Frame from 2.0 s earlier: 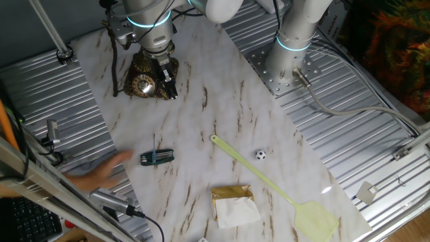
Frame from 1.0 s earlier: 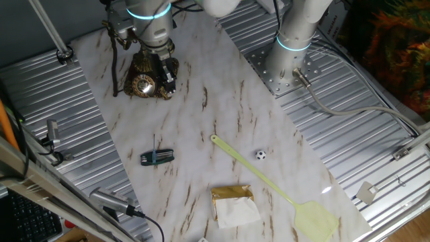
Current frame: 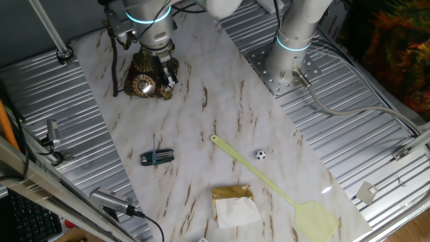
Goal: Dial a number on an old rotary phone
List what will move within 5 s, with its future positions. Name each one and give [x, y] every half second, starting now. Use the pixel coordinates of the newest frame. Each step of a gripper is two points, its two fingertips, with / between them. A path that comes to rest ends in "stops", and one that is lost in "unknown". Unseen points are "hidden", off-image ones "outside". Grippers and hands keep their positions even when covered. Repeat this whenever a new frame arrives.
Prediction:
gripper: [167, 88]/[167, 88] [166, 89]/[166, 89] [166, 90]/[166, 90] [167, 89]/[167, 89] [167, 89]/[167, 89] [166, 89]/[166, 89] [166, 90]/[166, 90] [157, 110]/[157, 110] [148, 128]/[148, 128] [145, 140]/[145, 140] [146, 146]/[146, 146]

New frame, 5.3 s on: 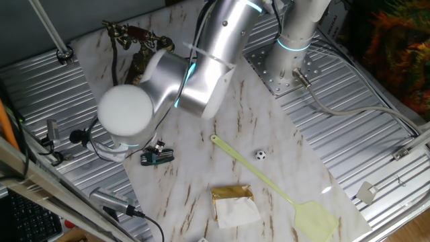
gripper: [146, 147]/[146, 147] [146, 147]/[146, 147] [148, 146]/[148, 146] [148, 146]/[148, 146] [148, 145]/[148, 145] [148, 146]/[148, 146] [148, 145]/[148, 145] [149, 147]/[149, 147] [150, 150]/[150, 150] [153, 154]/[153, 154] [154, 157]/[154, 157]

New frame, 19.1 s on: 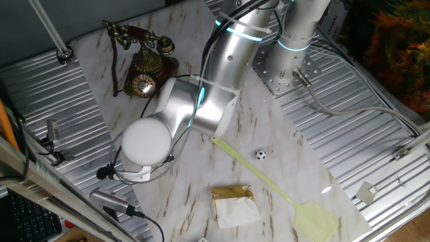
small blue-handled screwdriver: hidden hidden [144, 125] [145, 112] [146, 91] stops
gripper: [155, 155]/[153, 154] [152, 149]/[149, 149] [147, 131]/[145, 131] [146, 104]/[144, 104] [148, 92]/[146, 92] [150, 90]/[147, 90] [147, 95]/[144, 95] stops

